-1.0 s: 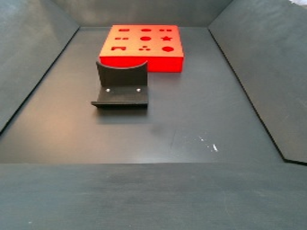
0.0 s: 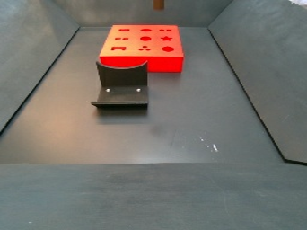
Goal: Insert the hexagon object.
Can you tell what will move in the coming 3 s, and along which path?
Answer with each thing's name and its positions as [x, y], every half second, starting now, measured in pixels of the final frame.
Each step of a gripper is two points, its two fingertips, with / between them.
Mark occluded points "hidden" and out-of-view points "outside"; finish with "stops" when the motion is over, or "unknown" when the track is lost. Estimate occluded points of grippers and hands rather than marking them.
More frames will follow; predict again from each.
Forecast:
brown hexagonal peg: [159, 3] [163, 21] [168, 24] [168, 31] [169, 34] [165, 40] [161, 47]
red block with shaped holes: [142, 48] [142, 48] [142, 48] [142, 48] [143, 47] [139, 48] [136, 48]
robot gripper: outside [156, 13]/[170, 15] [162, 16]/[176, 18] [161, 24]/[175, 27] [163, 27]/[176, 31] [159, 34]/[172, 38] [155, 42]/[167, 46]

